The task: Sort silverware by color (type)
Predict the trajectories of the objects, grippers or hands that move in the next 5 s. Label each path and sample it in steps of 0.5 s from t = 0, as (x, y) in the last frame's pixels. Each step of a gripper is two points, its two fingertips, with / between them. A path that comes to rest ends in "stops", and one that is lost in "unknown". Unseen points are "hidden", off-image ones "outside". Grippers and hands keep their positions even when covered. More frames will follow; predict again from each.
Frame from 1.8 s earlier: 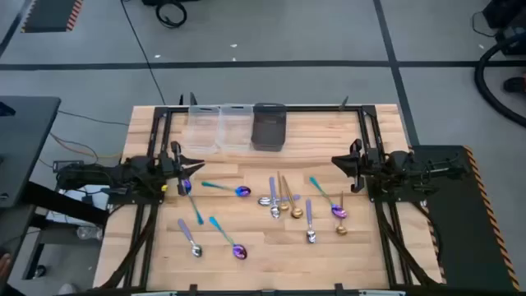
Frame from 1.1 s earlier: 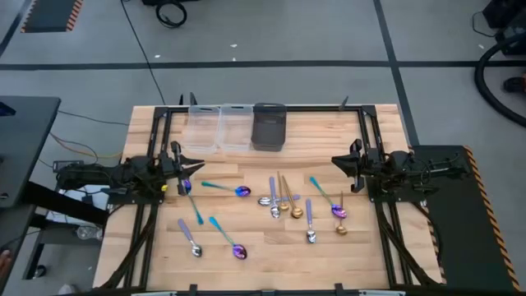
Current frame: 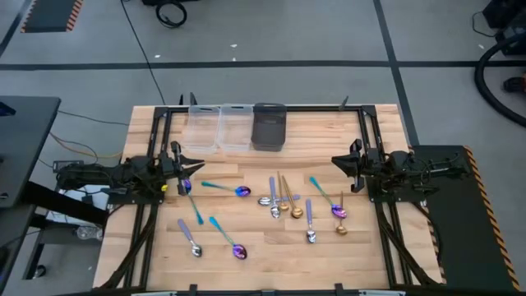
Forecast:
robot's left gripper: (204, 162)/(205, 165) (201, 157)/(202, 160) (199, 153)/(199, 155) (200, 153)/(200, 156) (205, 142)/(206, 145) (206, 145)/(207, 148) (211, 156)/(211, 159) stops
robot's right gripper: (331, 159)/(332, 157) (332, 158)/(332, 156) (342, 138)/(342, 137) (336, 147)/(336, 146) (332, 143)/(332, 142) (306, 154)/(306, 153) (293, 179)/(295, 177) (314, 194)/(318, 189) (327, 198)/(331, 194) (328, 201)/(331, 198) (328, 201)/(329, 200)

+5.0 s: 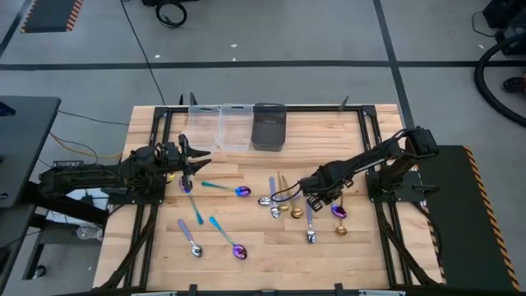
iridescent spoon with teal handle: (330, 199) (325, 196) (304, 185) (283, 174) (265, 159) (256, 139) (257, 120) (262, 118) (266, 121) (267, 124) (266, 128)
robot's right gripper: (328, 201)/(329, 200) (324, 197)/(324, 197) (310, 193)/(310, 193) (282, 180)/(283, 180) (262, 157)/(262, 157) (254, 139)/(255, 139) (258, 113)/(258, 113) (262, 117)/(263, 116) (266, 120)/(266, 120) (270, 127)/(271, 126) (268, 131)/(270, 130)

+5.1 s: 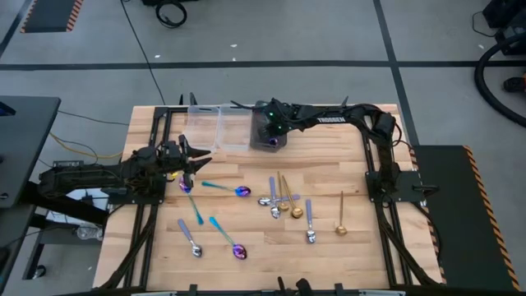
robot's left gripper: (211, 152)/(212, 159) (211, 152)/(212, 159) (211, 153)/(212, 159) (211, 154)/(213, 160) (209, 162)/(210, 168) (210, 176)/(210, 181) (208, 205)/(206, 211) (198, 225)/(195, 230) (193, 232)/(188, 241) (193, 235)/(187, 243) (191, 237)/(186, 243)
robot's right gripper: (268, 132)/(271, 130) (265, 132)/(270, 130) (263, 127)/(269, 124) (257, 136)/(262, 132) (259, 165)/(262, 158) (257, 186)/(260, 179) (260, 191)/(263, 184) stops

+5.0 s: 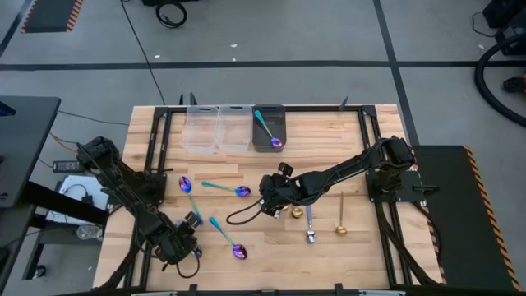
robot's left gripper: (191, 237)/(186, 243) (189, 239)/(188, 241) (194, 234)/(194, 234) (198, 237)/(196, 241) (203, 232)/(197, 239) (200, 234)/(195, 238) (197, 235)/(195, 236) (200, 233)/(200, 234) (202, 234)/(199, 236) (205, 233)/(199, 238) (200, 234)/(199, 235)

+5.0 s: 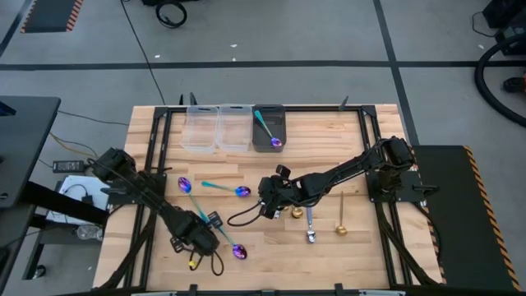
robot's left gripper: (200, 234)/(199, 235) (201, 233)/(200, 233) (203, 235)/(202, 236) (201, 235)/(201, 236) (205, 233)/(205, 233) (210, 228)/(210, 228) (213, 228)/(213, 228) (216, 226)/(216, 226) (221, 223)/(221, 223) (223, 221)/(223, 222) (224, 219)/(221, 225)
robot's right gripper: (259, 192)/(262, 185) (259, 193)/(262, 186) (258, 194)/(261, 187) (258, 195)/(261, 188) (258, 195)/(261, 188) (243, 212)/(245, 204) (233, 229)/(234, 221) (230, 232)/(230, 223) (231, 230)/(231, 222) (232, 225)/(232, 224) (232, 224)/(232, 224)

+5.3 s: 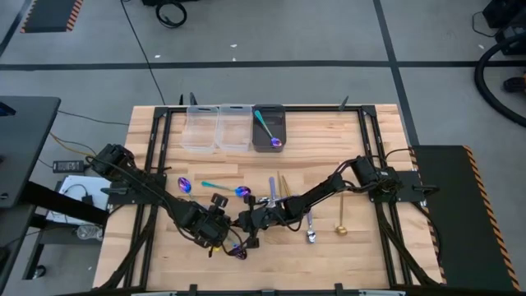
silver spoon with lavender handle: hidden hidden hidden hidden hidden (203, 149) (205, 131) (201, 132) (201, 136) stops
robot's left gripper: (223, 217)/(220, 223) (224, 218)/(223, 219) (220, 216)/(220, 217) (211, 198)/(211, 198) (210, 174)/(210, 175) (221, 139)/(221, 140) (210, 118)/(210, 118) (207, 126)/(208, 126) (205, 128)/(206, 130) (205, 118)/(211, 124) (227, 138)/(229, 147)
robot's right gripper: (232, 225)/(232, 225) (231, 226)/(231, 225) (231, 226)/(231, 219) (246, 213)/(247, 203) (258, 205)/(260, 196) (269, 192)/(273, 183) (269, 192)/(272, 183) (267, 194)/(270, 184) (267, 195)/(270, 185) (266, 195)/(270, 186) (269, 200)/(272, 191)

